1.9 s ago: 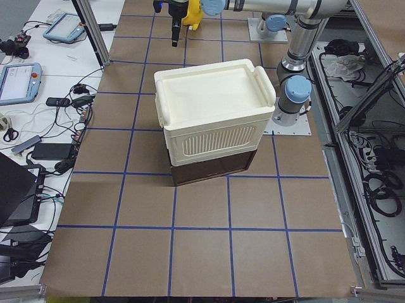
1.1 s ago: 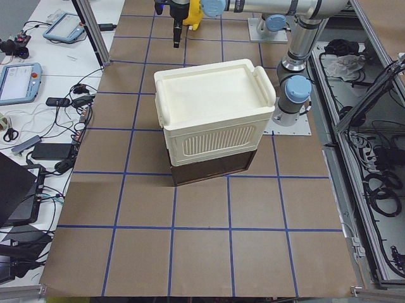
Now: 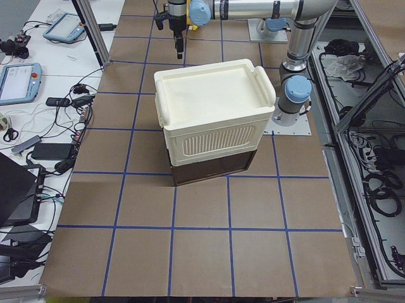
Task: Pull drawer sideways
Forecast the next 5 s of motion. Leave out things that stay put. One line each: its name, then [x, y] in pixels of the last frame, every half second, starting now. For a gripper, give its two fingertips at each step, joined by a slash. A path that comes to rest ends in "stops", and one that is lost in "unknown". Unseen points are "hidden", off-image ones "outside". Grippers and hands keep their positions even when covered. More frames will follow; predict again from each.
black robot gripper: [180, 59]/[180, 56] [183, 74]/[183, 71] [185, 90]/[185, 87] [185, 99]/[185, 96] [185, 106]/[185, 102] stops

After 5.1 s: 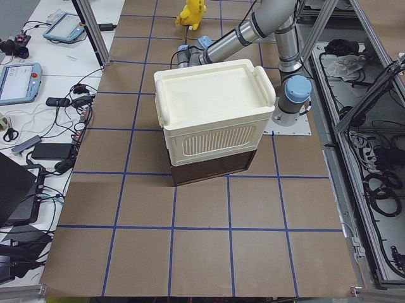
black robot gripper: [186, 105]/[186, 103] [187, 103]/[187, 101] [188, 101]/[188, 99] [188, 99]/[188, 97] [189, 98]/[189, 96] [189, 98]/[189, 96] [188, 97]/[188, 95] [188, 96]/[188, 94] stops

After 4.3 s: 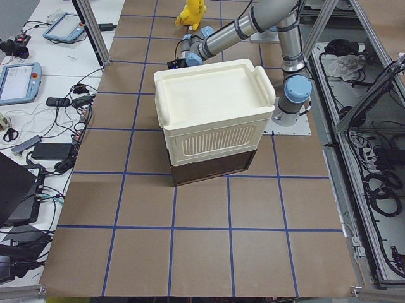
black robot gripper: [187, 94]/[187, 92] [186, 94]/[186, 92] [186, 93]/[186, 91] [185, 93]/[185, 91] [185, 93]/[185, 90] [185, 89]/[185, 86] [185, 85]/[185, 82] [185, 79]/[185, 76] [187, 70]/[187, 67] [188, 62]/[188, 58] [190, 55]/[190, 52]

